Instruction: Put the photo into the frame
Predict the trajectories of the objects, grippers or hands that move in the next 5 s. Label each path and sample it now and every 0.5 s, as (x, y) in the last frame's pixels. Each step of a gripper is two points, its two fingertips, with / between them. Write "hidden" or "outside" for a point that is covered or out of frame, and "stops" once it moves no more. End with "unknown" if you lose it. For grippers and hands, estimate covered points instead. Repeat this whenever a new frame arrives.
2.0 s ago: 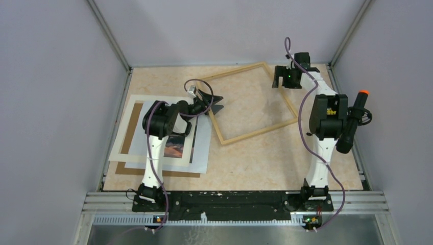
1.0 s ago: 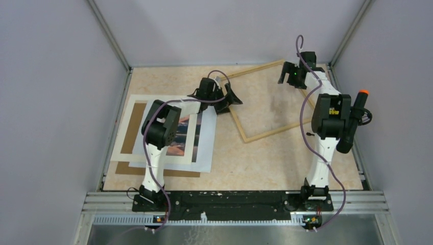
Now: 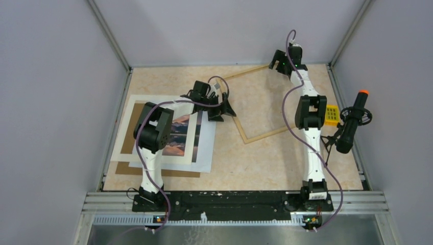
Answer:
cream mat border: (158, 129) (158, 129) (158, 129) (158, 129) (158, 129) (157, 129) (157, 129) (156, 129) (158, 128) (163, 127) (174, 121)
robot's left gripper: (224, 119)/(235, 115) (222, 116)/(234, 111) (221, 113)/(233, 110) (211, 111)/(223, 107) (189, 117)/(203, 113) (175, 136)/(189, 127) (181, 147)/(193, 136) (182, 146)/(194, 136) (190, 140)/(200, 131) (198, 136)/(204, 128) (199, 137)/(205, 129)
robot's right gripper: (270, 67)/(283, 71) (269, 66)/(283, 71) (271, 54)/(289, 57) (251, 79)/(267, 78) (225, 115)/(236, 114) (206, 125)/(215, 125) (198, 95)/(205, 97) (188, 100)/(194, 102) (194, 103)/(201, 107) (206, 123)/(213, 127) (194, 124)/(195, 125)

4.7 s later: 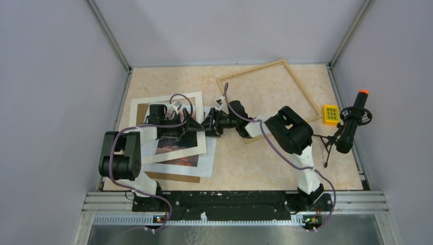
cream mat border: (165, 127) (182, 116) (215, 97) (260, 72) (263, 81) (266, 90) (267, 96) stops
robot's left gripper: (199, 136)/(204, 128) (193, 128)/(202, 123) (183, 104)/(197, 104) (187, 108)/(202, 108) (180, 114)/(197, 113) (176, 119)/(193, 117) (177, 122)/(194, 121) stops
robot's right gripper: (197, 129)/(202, 133) (199, 121)/(199, 121) (262, 49)/(262, 49) (260, 63)/(260, 62) (235, 107)/(235, 107) (239, 110)/(239, 110) (246, 100)/(246, 100) (246, 101)/(246, 101) (247, 105)/(247, 105) (247, 104)/(248, 103) (236, 112)/(247, 103)

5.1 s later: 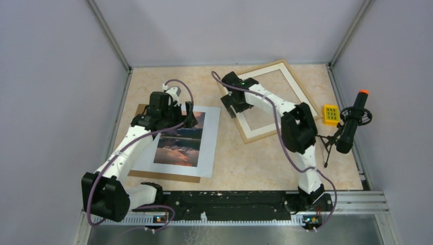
landscape photo print: (177, 139) (177, 139) (177, 139) (177, 139) (177, 138) (177, 138) (177, 138) (180, 136) (196, 126) (267, 89) (271, 97)
robot's left gripper: (180, 123)/(197, 122) (198, 123)/(211, 121) (196, 123)/(210, 119) (189, 143)/(202, 135) (191, 143)/(203, 134) (191, 143)/(202, 134) (189, 143)/(201, 136) (186, 147)/(199, 140) (185, 129)/(198, 125) (191, 125)/(205, 124) (192, 128)/(206, 127)
robot's right gripper: (236, 115)/(250, 107) (238, 99)/(241, 100) (231, 102)/(239, 103) (215, 109)/(223, 112) (208, 111)/(216, 114) (202, 120)/(207, 124) (202, 125)/(205, 130) (204, 129)/(205, 129) (216, 113)/(216, 113) (293, 63)/(293, 63) (272, 56)/(273, 56)

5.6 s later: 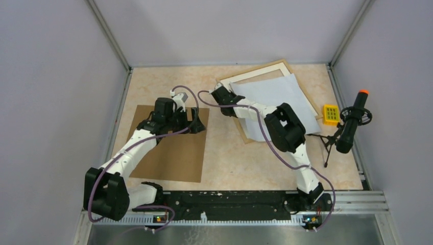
landscape photo print: (275, 108) (269, 104) (270, 100) (270, 96) (268, 93) (267, 92) (262, 93) (259, 98) stops
robot's left gripper: (189, 128)/(204, 128) (189, 128)/(204, 128) (189, 128)/(204, 127) (188, 128)/(204, 128) (188, 128)/(204, 128) (188, 129)/(204, 128) (189, 129)/(204, 128) (195, 141)/(207, 136) (212, 140)/(221, 133) (226, 122)/(231, 116) (231, 113)/(232, 112)
robot's right gripper: (244, 102)/(244, 102) (238, 99)/(238, 98) (238, 93)/(238, 93) (242, 84)/(242, 84) (244, 79)/(244, 79) (242, 77)/(242, 77) (239, 81)/(239, 81) (233, 107)/(243, 93) (235, 116)/(252, 111) (258, 121)/(275, 123) (256, 118)/(273, 119)

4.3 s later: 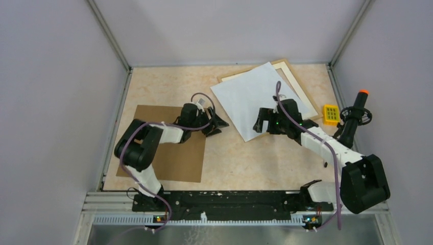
landscape photo print: (258, 100) (258, 100) (258, 100) (262, 98) (266, 96) (271, 93) (274, 90) (273, 90) (272, 91) (274, 93) (276, 94)
robot's left gripper: (221, 130)/(228, 124) (231, 113)/(233, 112) (232, 111)/(233, 110) (237, 107)/(240, 105) (242, 104)/(242, 104) (246, 101)/(246, 101) (250, 99)/(250, 99) (252, 99)/(252, 99) (252, 100)/(252, 100) (254, 100)/(254, 100) (256, 102)/(256, 102)
robot's right gripper: (254, 127)/(271, 128) (257, 118)/(274, 119) (255, 117)/(272, 117) (259, 117)/(276, 117) (267, 81)/(286, 84) (271, 44)/(293, 47) (272, 51)/(293, 53) stops

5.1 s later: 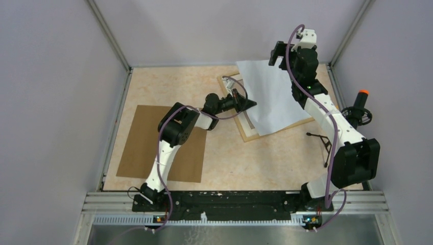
robot's left gripper: (257, 102)/(257, 102) (254, 97)/(254, 97) (255, 96)/(255, 96) (252, 100)/(252, 100) (252, 99)/(252, 99) (238, 100)/(250, 97) (198, 104)/(215, 101) (179, 148)/(194, 140) (190, 144)/(202, 136) (153, 120)/(166, 108) (127, 121)/(143, 112)
robot's right gripper: (274, 51)/(295, 53) (275, 51)/(296, 53) (274, 51)/(296, 53) (274, 51)/(296, 53) (274, 52)/(295, 54) (272, 52)/(293, 54) (261, 50)/(281, 51) (204, 106)/(217, 107) (207, 135)/(220, 136) (213, 145)/(226, 148) (206, 136)/(219, 139)

